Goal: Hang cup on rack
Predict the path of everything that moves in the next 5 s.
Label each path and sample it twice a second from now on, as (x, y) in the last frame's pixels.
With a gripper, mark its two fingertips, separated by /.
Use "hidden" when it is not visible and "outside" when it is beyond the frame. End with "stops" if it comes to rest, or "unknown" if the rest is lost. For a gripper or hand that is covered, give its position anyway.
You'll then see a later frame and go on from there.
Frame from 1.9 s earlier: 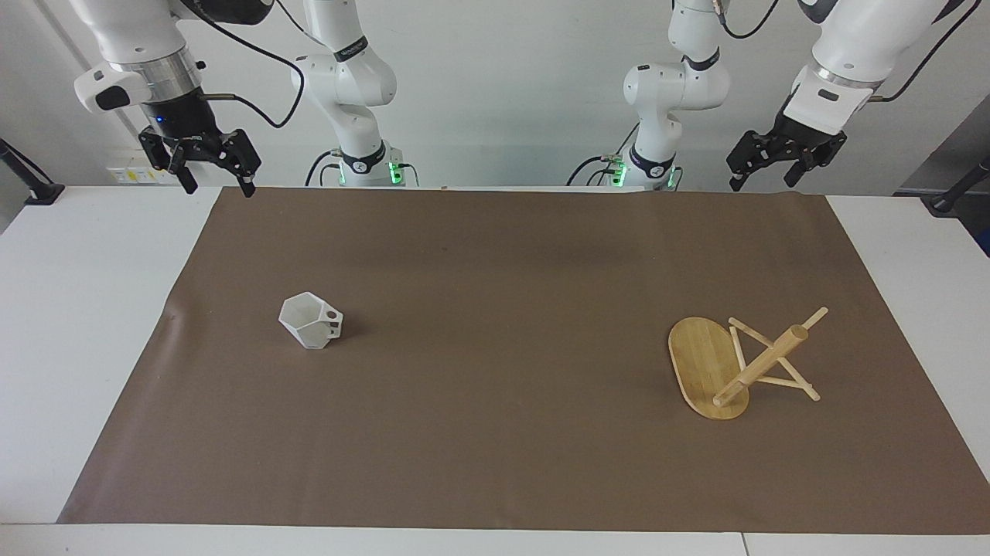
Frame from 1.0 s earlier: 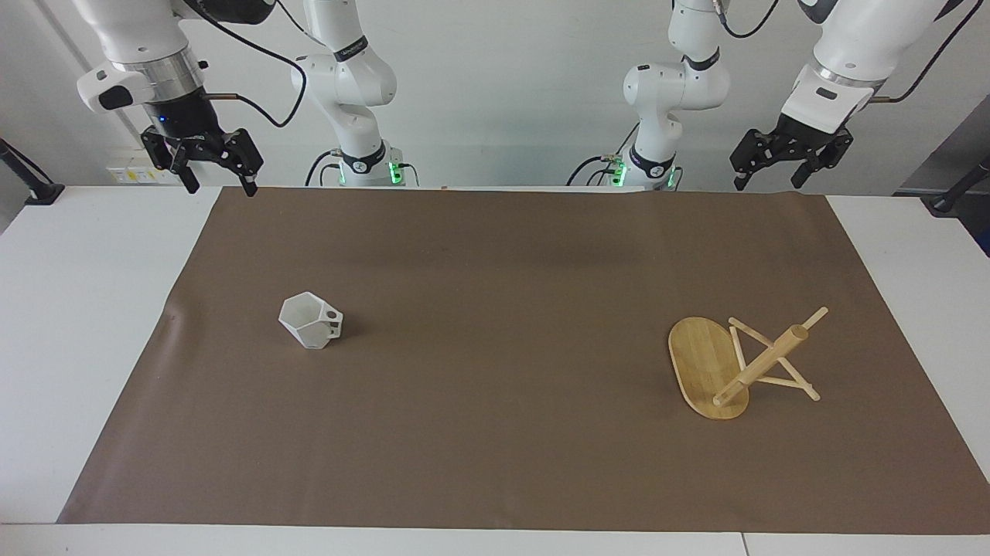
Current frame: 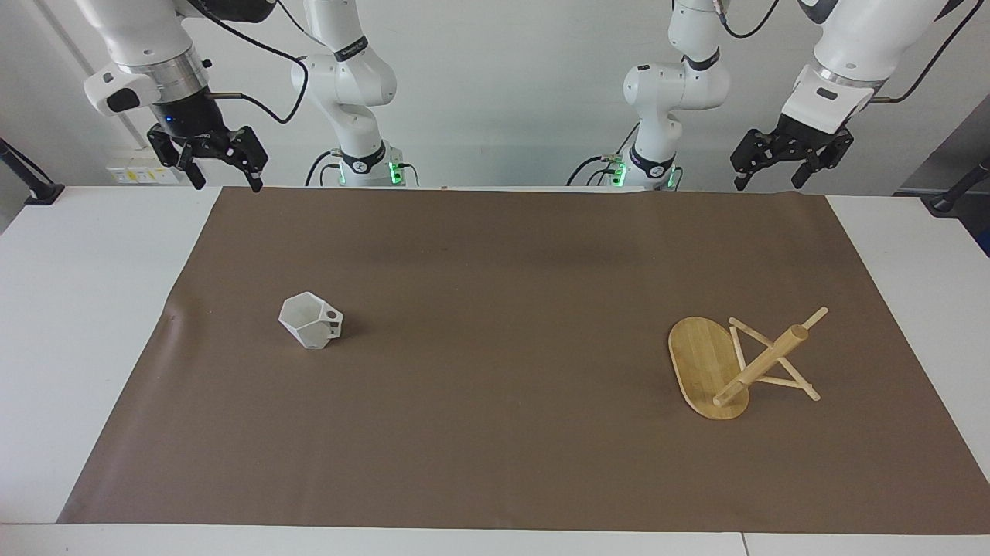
robot's right gripper: (203, 186)/(256, 188) (201, 186)/(255, 189) (201, 186)/(254, 189) (201, 186)/(254, 189) (201, 189)/(255, 192) (207, 218)/(259, 220) (212, 247)/(262, 250) (226, 276)/(273, 279) (247, 308)/(290, 312) (252, 311)/(293, 317) (265, 315)/(306, 318)

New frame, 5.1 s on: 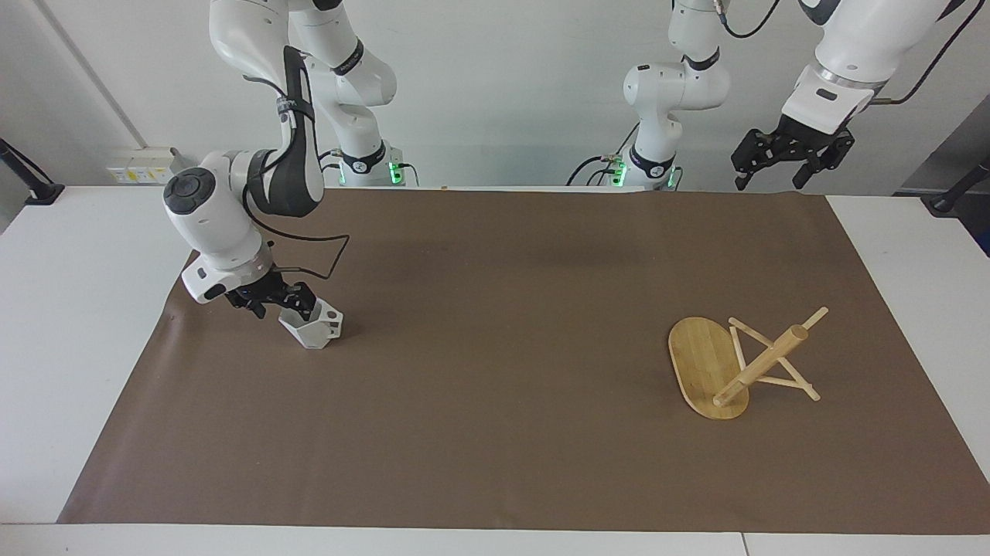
white hexagonal cup: (309, 320) (309, 320) (311, 320) (310, 322) (312, 325) (359, 320) (470, 284) (573, 229) (632, 191) (643, 185) (647, 178)
robot's left gripper: (743, 185)/(796, 184) (743, 185)/(796, 184) (742, 185)/(796, 184) (741, 185)/(794, 184) (740, 185)/(794, 183) (738, 183)/(792, 185) (711, 186)/(761, 201) (702, 193)/(748, 224) (677, 192)/(705, 229) (679, 185)/(702, 221) (692, 195)/(716, 232)
robot's right gripper: (265, 316)/(307, 317) (269, 318)/(302, 319) (280, 321)/(291, 321) (284, 321)/(286, 321) (279, 323)/(282, 323) (332, 321)/(334, 321) (447, 288)/(448, 287) (548, 235)/(549, 234) (606, 199)/(608, 197) (609, 198)/(611, 196) (613, 192)/(615, 190)

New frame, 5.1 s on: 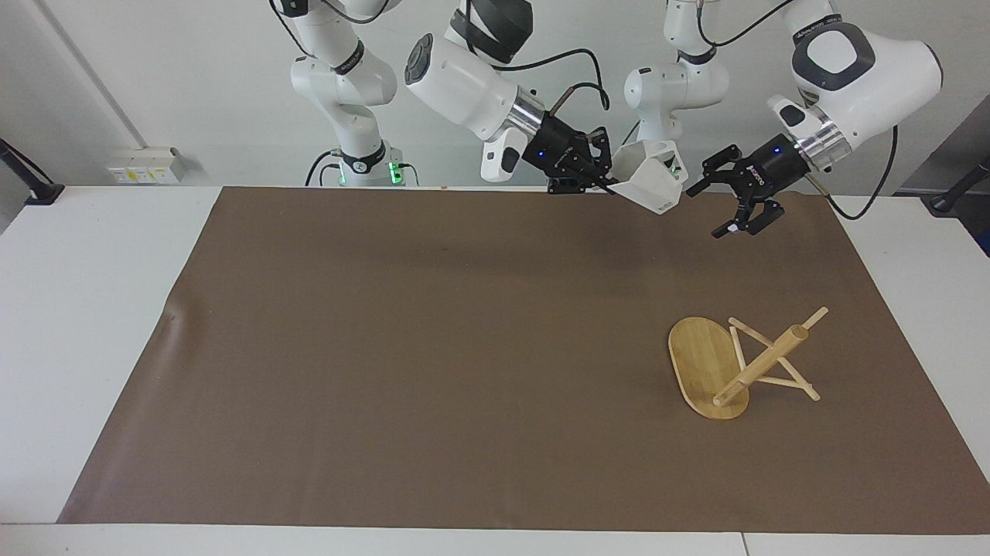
robot's left gripper: (691, 196)/(715, 234) (671, 192)/(694, 230) (658, 192)/(677, 230) (652, 190)/(669, 227) (649, 182)/(666, 220) (663, 181)/(683, 219) (670, 177)/(690, 217) (658, 167)/(676, 207) (648, 179)/(669, 217) (643, 180)/(665, 218) (639, 179)/(661, 217)

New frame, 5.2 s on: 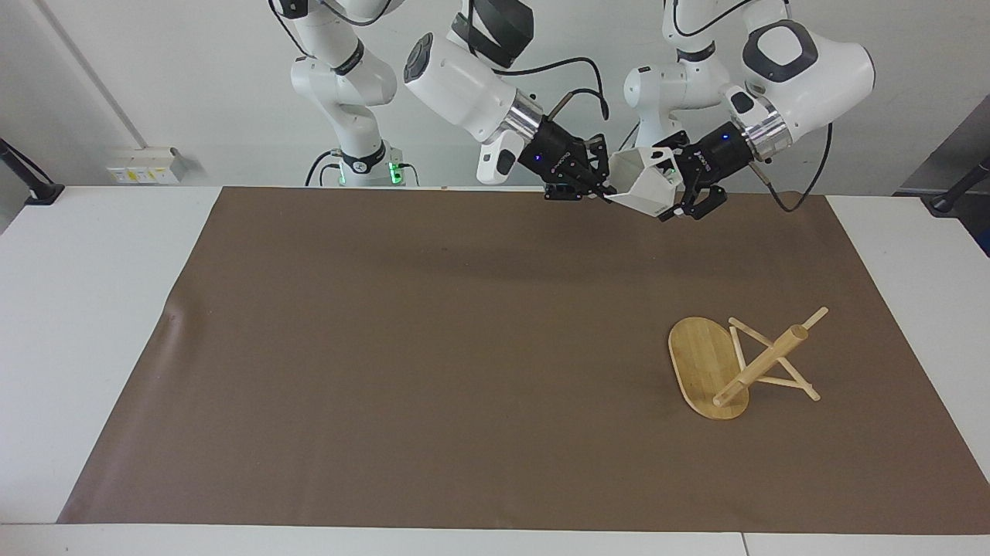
white hexagonal cup: (642, 181) (642, 182) (642, 182) (642, 184) (642, 184) (641, 184) (640, 184) (642, 185) (643, 185) (643, 185) (657, 198)
robot's left gripper: (639, 179)/(661, 217) (639, 179)/(661, 217) (645, 177)/(669, 213) (645, 177)/(669, 213) (643, 178)/(667, 214) (640, 185)/(657, 213) (640, 185)/(657, 213) (642, 186)/(659, 214) (645, 187)/(663, 215) (645, 187)/(664, 215) (658, 198)/(680, 226)
robot's right gripper: (612, 198)/(614, 196) (612, 198)/(614, 196) (612, 199)/(614, 197) (612, 199)/(614, 198) (612, 199)/(614, 198) (611, 201)/(613, 199) (611, 201)/(612, 200) (606, 204)/(618, 195) (587, 212)/(627, 179) (564, 231)/(606, 200) (459, 259)/(509, 244)

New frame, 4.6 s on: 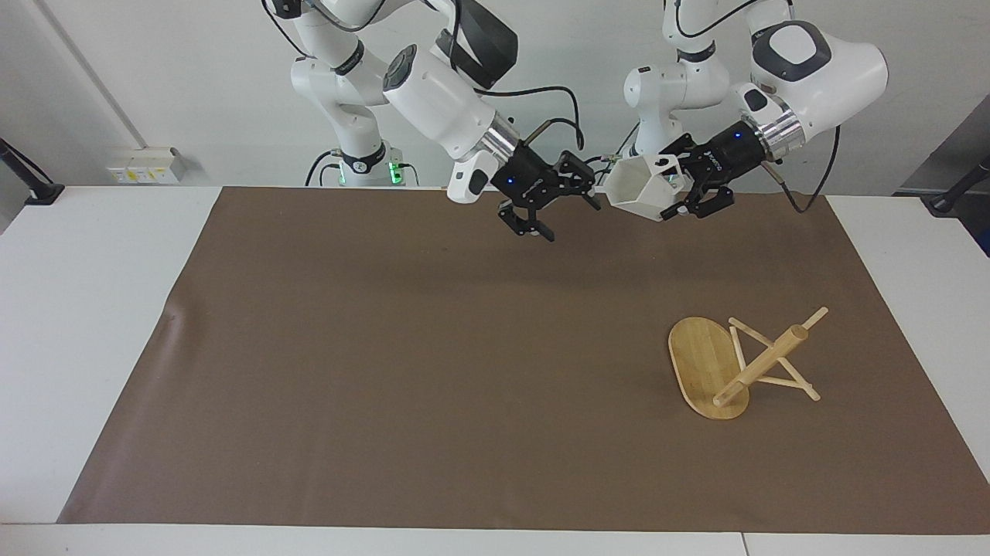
white hexagonal cup: (643, 185) (659, 202) (680, 242) (679, 262) (672, 283) (664, 305) (676, 319) (692, 322) (708, 324) (721, 325) (727, 327)
robot's left gripper: (645, 187)/(664, 215) (663, 202)/(686, 230) (676, 222)/(706, 247) (653, 233)/(686, 251) (654, 262)/(688, 276) (644, 289)/(679, 302) (655, 297)/(690, 310) (669, 300)/(705, 312) (685, 302)/(721, 314) (699, 305)/(734, 316) (703, 306)/(738, 317)
robot's right gripper: (556, 236)/(598, 206) (446, 262)/(496, 249) (364, 259)/(415, 259) (299, 252)/(351, 256) (248, 251)/(297, 261) (186, 247)/(231, 263) (184, 248)/(231, 263) (173, 236)/(222, 248) (165, 220)/(217, 231) (170, 209)/(222, 219) (174, 210)/(226, 219)

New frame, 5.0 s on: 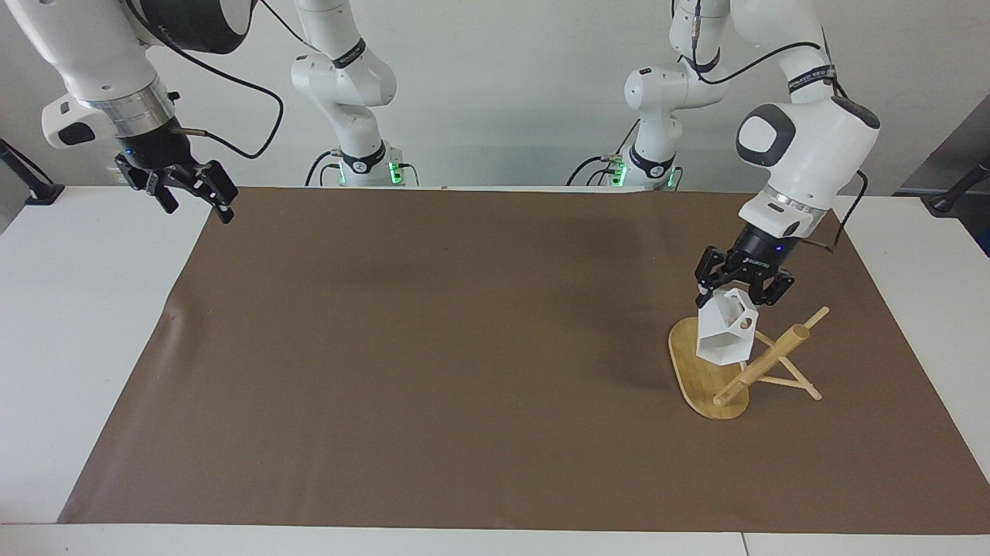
white hexagonal cup: (727, 327) (733, 329) (741, 335) (741, 338) (742, 338) (739, 346) (737, 355) stops
robot's left gripper: (703, 306)/(739, 317) (710, 308)/(745, 319) (717, 315)/(753, 326) (717, 317)/(753, 329) (718, 317)/(753, 329) (721, 318)/(759, 331) (722, 317)/(764, 330) (719, 309)/(767, 326) (733, 259)/(785, 275) (744, 185)/(799, 193) (739, 163)/(794, 172)

